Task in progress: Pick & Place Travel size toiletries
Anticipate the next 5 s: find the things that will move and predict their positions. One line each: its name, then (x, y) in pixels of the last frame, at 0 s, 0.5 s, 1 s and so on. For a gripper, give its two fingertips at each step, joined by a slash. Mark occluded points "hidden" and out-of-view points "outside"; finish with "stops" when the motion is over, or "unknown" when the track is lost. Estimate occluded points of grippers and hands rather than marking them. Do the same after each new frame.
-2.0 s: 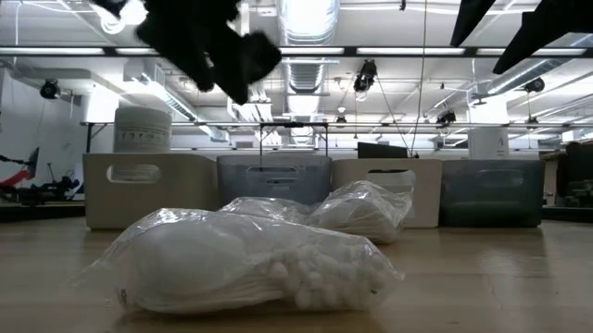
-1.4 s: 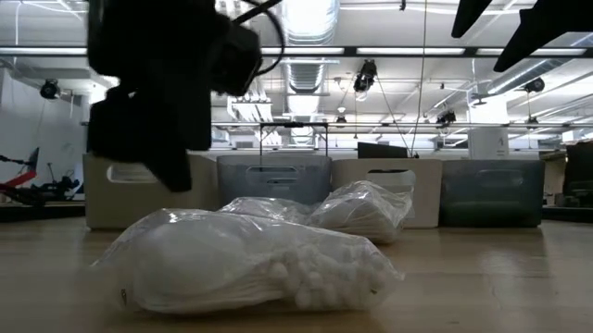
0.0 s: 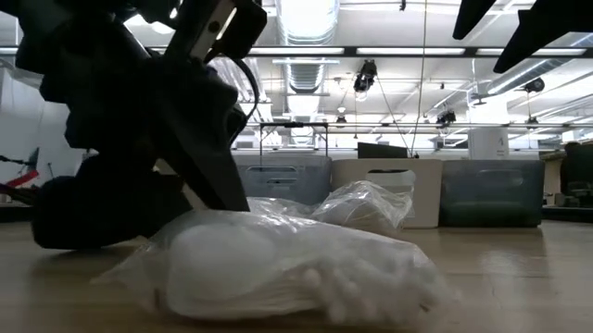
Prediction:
clear bag of white plastic spoons: (283, 269) (287, 199) (266, 105) (271, 179) (266, 192) (265, 195) (265, 196) (264, 197) (259, 202) stops
clear bag of white plastic cutlery: (258, 220) hidden (258, 220) (258, 220) (258, 220) (258, 220) (258, 220) (248, 222) (182, 230) (165, 232) (130, 231)
translucent blue-grey bin: (274, 191) hidden (274, 191) (274, 191) (274, 191) (274, 191) (274, 191) (271, 191) (257, 191) stops
beige plastic bin: (151, 191) (151, 191) (151, 191) (151, 191) (151, 191) (151, 191) (151, 191) (149, 191) (135, 191) stops
robot's left gripper: (215, 265)/(247, 228) (280, 129)/(281, 128) (259, 73)/(259, 73) (265, 158)/(268, 156) (239, 141)/(253, 135) (241, 79)/(233, 59) (264, 163)/(264, 159) (263, 217)/(264, 223) (198, 208)/(176, 204) (183, 184)/(147, 184) (119, 223)/(74, 230)
robot's right gripper: (460, 41)/(497, 72) (460, 38)/(494, 68) (441, 18)/(471, 48) (437, 19)/(475, 53) (467, 32)/(512, 69) (473, 66)/(521, 98) (470, 61)/(517, 92) (474, 62)/(518, 91) (474, 59)/(521, 93) (469, 58)/(513, 93) (467, 59)/(506, 92)

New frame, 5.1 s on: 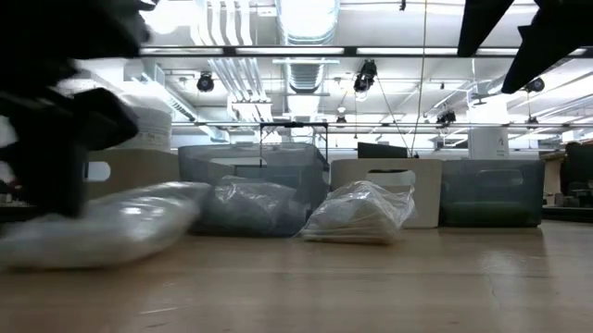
clear bag of white plastic cutlery: (97, 229) (51, 243) (51, 243) (47, 241) (43, 239) (115, 197) (207, 145) (252, 148) (255, 176) (255, 176) (259, 180)
robot's left gripper: (71, 235)/outside (38, 113)/outside (64, 206)/(57, 192) (60, 221)/(38, 203) (25, 217)/(24, 216) (113, 71)/(113, 71) (243, 24)/(243, 24) (260, 97)/(260, 97) (268, 102)/(268, 102) (228, 58)/(216, 28) (229, 169)/(220, 164)
robot's right gripper: (466, 59)/(506, 92) (461, 58)/(501, 91) (455, 58)/(497, 91) (457, 62)/(498, 93) (463, 73)/(502, 98) (462, 70)/(503, 97) (463, 70)/(502, 95) (463, 70)/(507, 96) (465, 63)/(516, 101) (461, 86)/(517, 125) (461, 89)/(515, 126)

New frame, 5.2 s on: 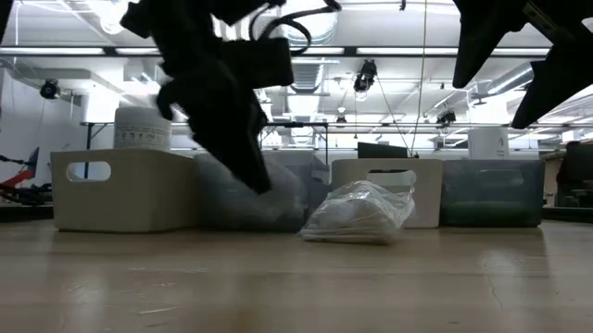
clear bag of stacked white utensils: (358, 214) (358, 214) (358, 214) (358, 214) (357, 214) (341, 216) (303, 221) (279, 215) (279, 190) (280, 165) (277, 159)
robot's left gripper: (262, 189)/(260, 190) (306, 101)/(302, 93) (323, 107)/(305, 93) (375, 126)/(373, 123) (375, 155)/(377, 158) (347, 183)/(350, 187) (300, 207)/(298, 211) (287, 208)/(287, 208) (287, 73)/(287, 73) (272, 133)/(272, 133) (269, 139)/(269, 139)
robot's right gripper: (461, 89)/(516, 127) (472, 89)/(529, 127) (490, 62)/(546, 110) (489, 50)/(545, 101) (496, 24)/(553, 84) (510, 18)/(558, 82) (516, 29)/(557, 87) (518, 29)/(555, 87) (502, 26)/(541, 83) (460, 34)/(504, 81) (461, 37)/(507, 84)

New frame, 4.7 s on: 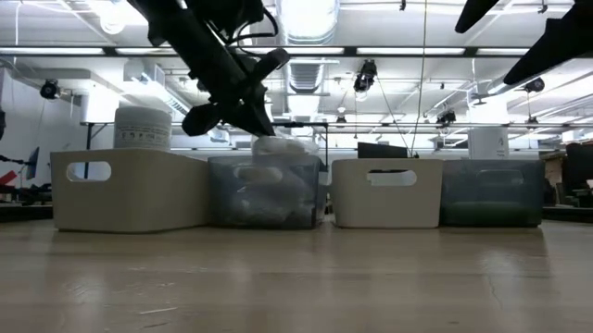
clear bag of stacked white utensils: (280, 155) (274, 163) (269, 167) stops
robot's left gripper: (272, 138)/(272, 138) (261, 161)/(262, 161) (259, 155)/(274, 148) (246, 88)/(262, 69) (234, 38)/(243, 11) outside outside outside outside (143, 25)/outside (152, 60)/(141, 36)
robot's right gripper: (461, 35)/(505, 82) (462, 38)/(508, 84) (467, 40)/(515, 86) (473, 32)/(512, 79) outside/(511, 38) outside outside outside outside/(453, 7) (486, 11)/(458, 57) (482, 20)/(456, 64)

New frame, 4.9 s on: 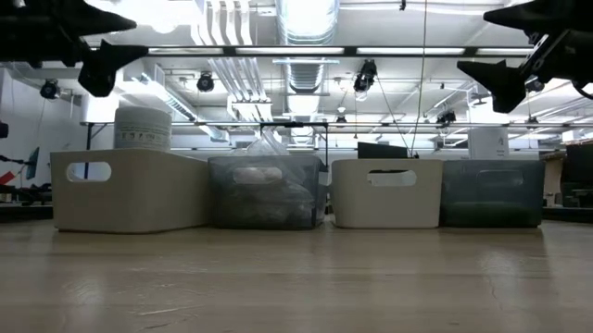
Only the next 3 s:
robot's left gripper: (150, 55)/(139, 30) (156, 79)/(145, 56) (159, 106)/(154, 86) (159, 107)/(154, 87) (159, 106)/(154, 86) (155, 103)/(146, 76) (150, 97)/(133, 78)
robot's right gripper: (481, 20)/(456, 65) (482, 20)/(456, 65) (483, 18)/(457, 63) (485, 23)/(459, 67) (482, 36)/(458, 78) stops

